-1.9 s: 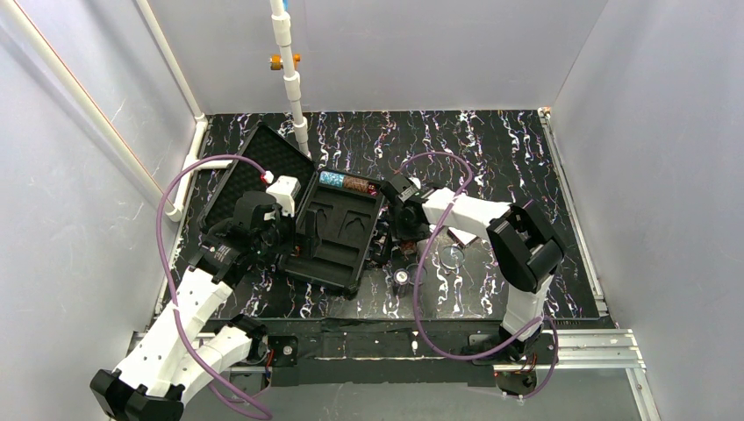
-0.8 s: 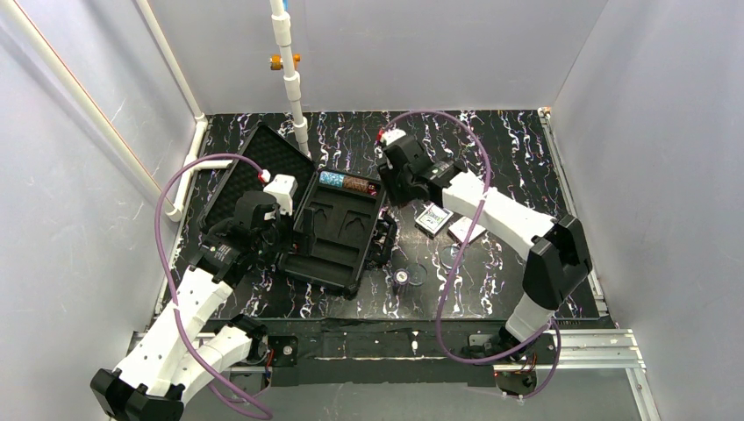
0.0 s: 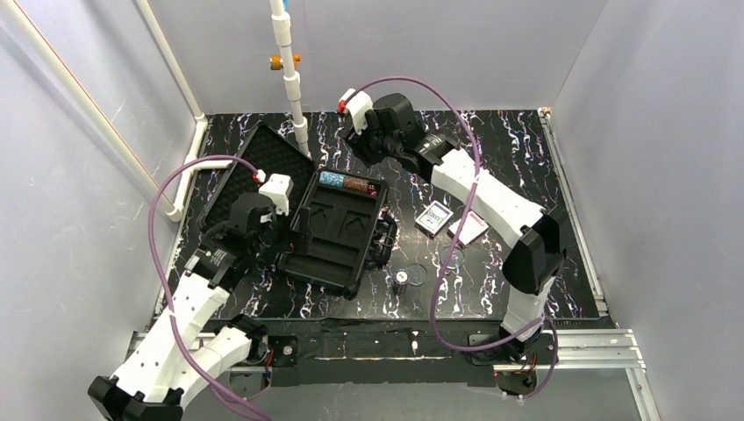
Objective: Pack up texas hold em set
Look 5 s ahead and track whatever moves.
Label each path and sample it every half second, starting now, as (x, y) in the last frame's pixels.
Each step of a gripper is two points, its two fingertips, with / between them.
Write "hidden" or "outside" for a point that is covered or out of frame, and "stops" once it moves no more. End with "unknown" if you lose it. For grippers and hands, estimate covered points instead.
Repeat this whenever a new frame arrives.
right gripper: (357, 159)/(371, 165) (339, 157)/(355, 164) (339, 175)/(357, 182) (343, 195)/(364, 201) (347, 199)/(369, 206) (347, 198)/(371, 205) (341, 191)/(367, 198) (334, 184)/(358, 190) (337, 188)/(352, 189) (347, 197)/(355, 194) (349, 198)/(356, 194)

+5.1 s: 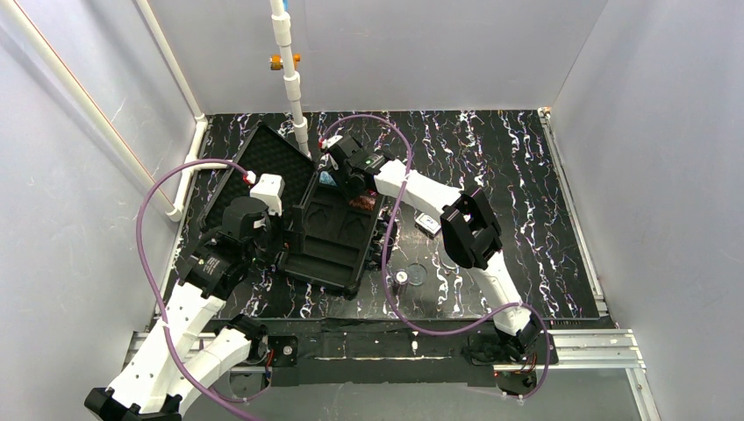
purple poker chip stack: (400, 280) (400, 280) (400, 280) (400, 280) (400, 280) (400, 280) (400, 280) (400, 280) (400, 280) (386, 264) (373, 243)
right gripper: (350, 199)/(357, 194) (348, 191)/(359, 188) (359, 191)/(376, 194) (380, 228)/(400, 223) (398, 267)/(420, 254) (395, 274)/(417, 261) (392, 286)/(411, 276) (394, 285)/(408, 277) (394, 285)/(408, 277) (382, 270)/(395, 263) (372, 247)/(385, 242)

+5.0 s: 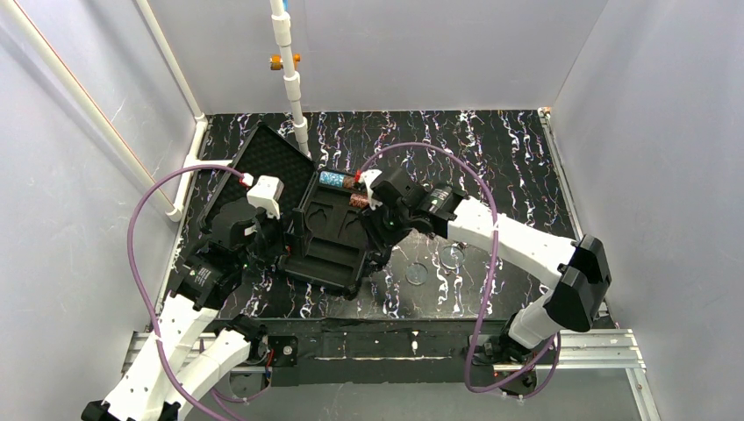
purple poker chip stack: (373, 243) (354, 219) (342, 199) (332, 183) (329, 182) (329, 190) stops
right gripper: (372, 248)/(385, 242) (356, 223)/(369, 220) (346, 203)/(359, 200) (331, 184)/(344, 184) (329, 182)/(342, 182) (326, 187)/(339, 187) (324, 190)/(337, 190) (324, 191)/(337, 191) (324, 191)/(337, 191) (322, 188)/(339, 188) (321, 182)/(340, 181)

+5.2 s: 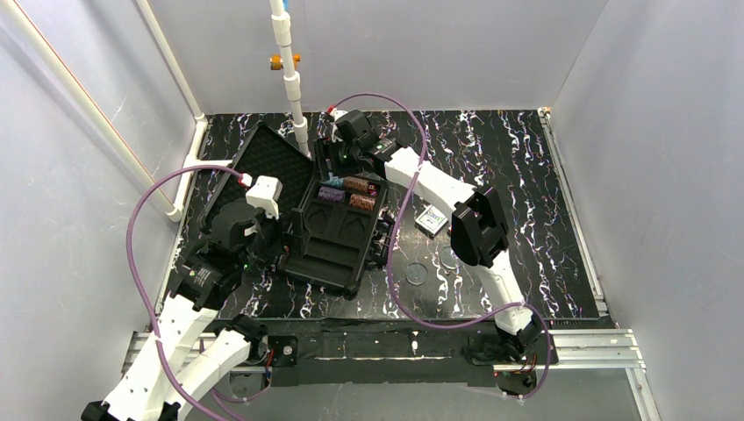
right gripper: (321, 179)/(341, 178) (332, 190)/(343, 188) (334, 197)/(344, 196) (329, 195)/(340, 194) (341, 191)/(355, 190) (365, 199)/(377, 197) (369, 207)/(379, 205) (365, 209)/(375, 206) (360, 206)/(370, 205) (356, 204)/(368, 202) (362, 199)/(378, 197)

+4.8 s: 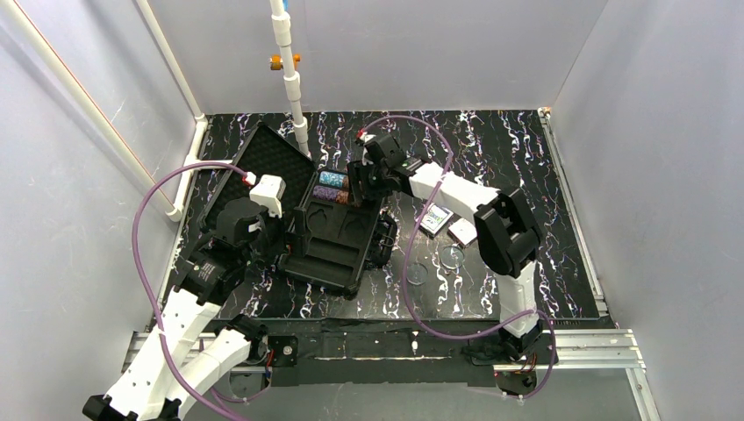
red card deck: (467, 229) (467, 229) (467, 229) (467, 229) (467, 230) (466, 231) (456, 220) (440, 203) (422, 190) (384, 211) (362, 228)
left gripper: (299, 255)/(301, 235) (298, 255)/(300, 235) (298, 256)/(300, 236) (296, 257)/(298, 237) (292, 261)/(294, 241) (292, 261)/(294, 241) (290, 263)/(293, 243) (288, 267)/(290, 247) (286, 271)/(288, 250) (283, 272)/(285, 251) (278, 271)/(280, 250)
right gripper: (355, 202)/(369, 200) (376, 193)/(394, 191) (412, 189)/(433, 192) (450, 203)/(474, 213) (457, 215)/(483, 231) (460, 217)/(482, 231) (449, 206)/(471, 218) (434, 189)/(456, 201) (415, 177)/(439, 188) (375, 199)/(400, 207) (352, 216)/(376, 222)

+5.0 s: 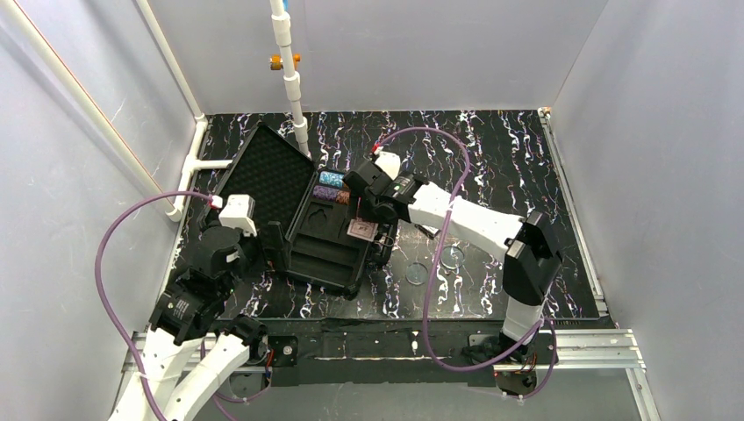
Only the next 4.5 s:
right gripper: (352, 216)/(377, 222) (347, 218)/(372, 224) (342, 215)/(368, 221) (341, 216)/(367, 221) (342, 217)/(367, 223) (342, 217)/(367, 223) (341, 219)/(367, 224) (341, 221)/(366, 227) (343, 225)/(364, 228) (342, 233)/(362, 232)

